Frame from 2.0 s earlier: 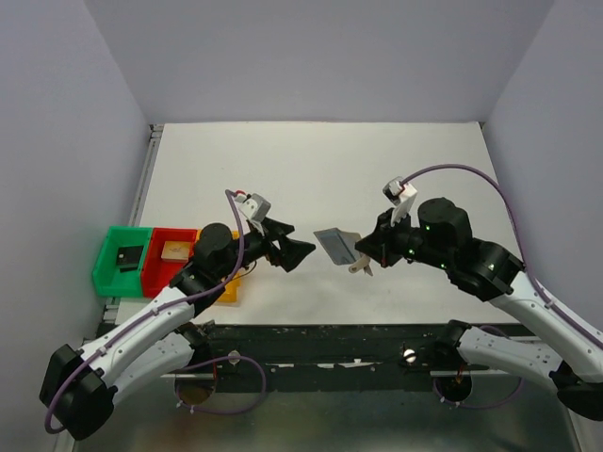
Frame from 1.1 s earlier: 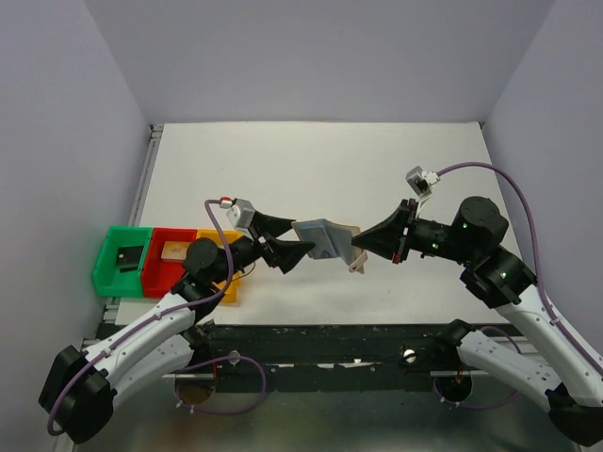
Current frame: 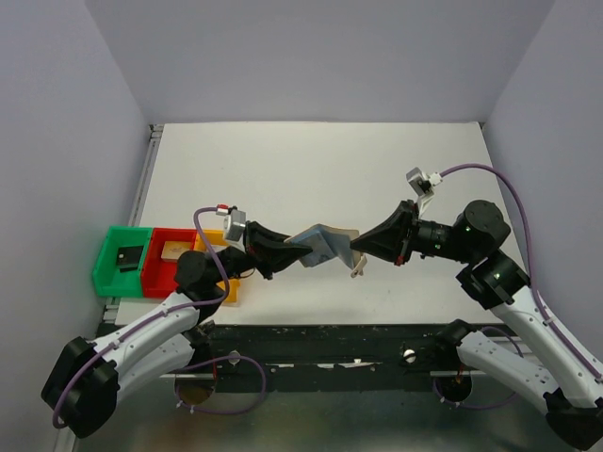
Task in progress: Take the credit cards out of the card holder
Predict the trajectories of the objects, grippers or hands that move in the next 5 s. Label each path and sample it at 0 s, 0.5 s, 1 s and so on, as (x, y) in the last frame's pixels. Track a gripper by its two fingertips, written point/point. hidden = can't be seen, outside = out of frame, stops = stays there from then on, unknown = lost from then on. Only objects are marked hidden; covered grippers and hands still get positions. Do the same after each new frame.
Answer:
beige card holder with blue sleeves: (327, 247) (330, 248) (321, 270) (327, 268) (330, 264) (331, 261) (328, 260) stops
silver credit card: (315, 247) (316, 245) (308, 266) (315, 266) (319, 263) (319, 260) stops
robot's left gripper: (311, 245)/(311, 245) (317, 236)/(319, 238) (311, 258)/(311, 258) (319, 256)/(319, 256) (323, 253)/(323, 253) (319, 250)/(319, 250) (318, 248)/(318, 248) (300, 247)/(315, 244) (297, 236)/(311, 235) (300, 248)/(311, 246) (303, 246)/(309, 245)
robot's right gripper: (352, 242)/(352, 242) (357, 250)/(367, 241) (361, 255)/(370, 249) (340, 261)/(344, 260) (331, 265)/(333, 265) (339, 260)/(342, 261) (341, 264)/(344, 265) (342, 264)/(344, 265) (343, 262)/(352, 264) (333, 236)/(340, 236) (316, 253)/(321, 254)

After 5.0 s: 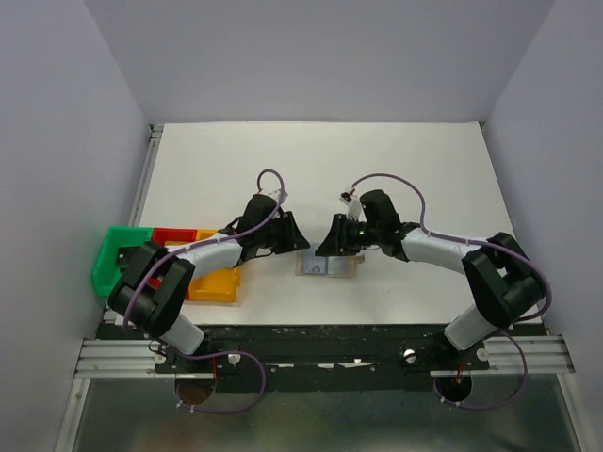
robot's right gripper: (316, 253)/(321, 254) (319, 256)/(326, 258) (320, 256)/(328, 258) (320, 256)/(327, 258) (320, 255)/(326, 259) (320, 257)/(324, 260) (323, 257)/(325, 258) (324, 257)/(325, 257) (326, 257)/(326, 257) stops

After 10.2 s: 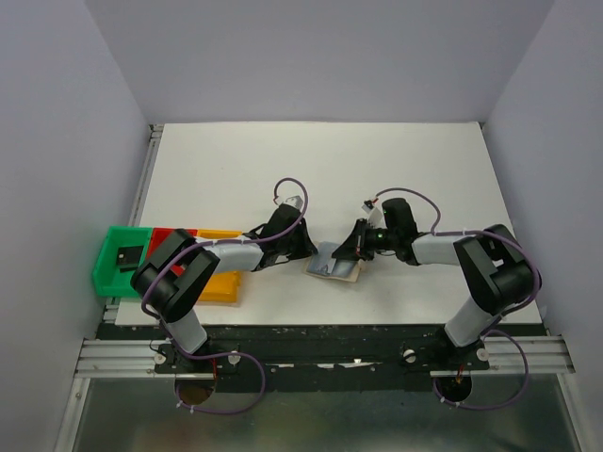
silver credit card: (328, 260) (331, 260) (342, 260) (357, 248) (368, 235) (352, 264) (346, 280) (346, 282) (347, 282) (338, 266) (304, 212)
robot's left gripper: (317, 252)/(317, 252) (317, 252)/(317, 252) (316, 252)/(316, 252) (310, 250)/(323, 249) (292, 218)/(307, 215) (319, 222)/(320, 240) (337, 254)/(335, 269) (338, 264)/(337, 268) (340, 271)/(340, 271) (339, 271)/(339, 271) (281, 192)/(281, 192)
robot's right gripper: (333, 256)/(333, 256) (336, 254)/(336, 254) (347, 257)/(347, 257) (358, 246)/(358, 246) (373, 234)/(373, 234) (354, 264)/(354, 264) (349, 276)/(349, 276) (348, 278)/(348, 278) (350, 278)/(350, 278) (348, 277)/(356, 264) (380, 239)/(396, 231)

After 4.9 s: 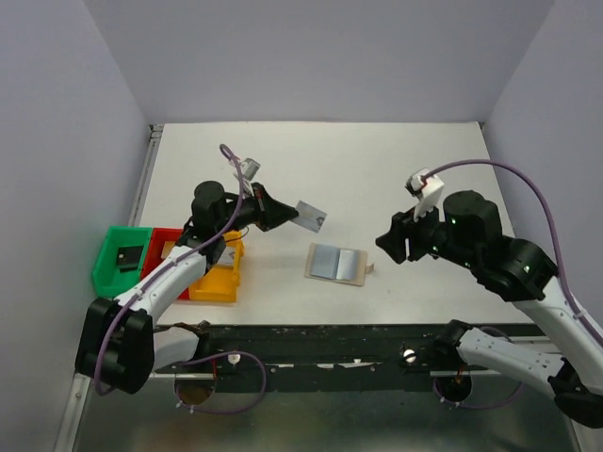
silver credit card: (309, 217) (292, 199) (275, 182) stops
robot's left gripper: (299, 211)/(299, 211) (269, 178)/(269, 178) (267, 169)/(267, 169) (264, 177)/(265, 176) (250, 181)/(261, 175) (256, 189)/(282, 183) (263, 235)/(286, 228) (281, 250)/(301, 246) (303, 250)/(322, 247) (309, 255)/(329, 253) (312, 257)/(331, 255)
robot's right gripper: (375, 240)/(391, 229) (369, 252)/(385, 246) (363, 253)/(377, 246) (360, 255)/(374, 248) (362, 254)/(378, 248) (371, 265)/(392, 263) (366, 274)/(386, 273) (372, 265)/(372, 265) (369, 261)/(369, 261) stops

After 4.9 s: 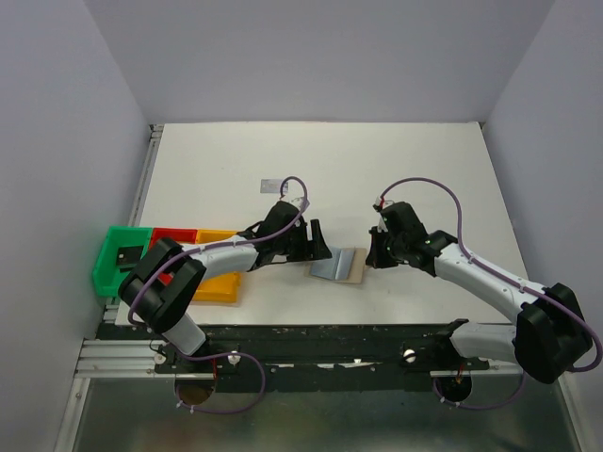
robot's left gripper: (312, 257)/(331, 255) (312, 258)/(330, 257) (320, 262)/(336, 263) (337, 260)/(351, 264) (353, 252)/(367, 259) (346, 256)/(361, 262) (340, 260)/(357, 265) (343, 261)/(360, 268) (342, 262)/(359, 270) (330, 258)/(348, 264) (326, 254)/(345, 260)

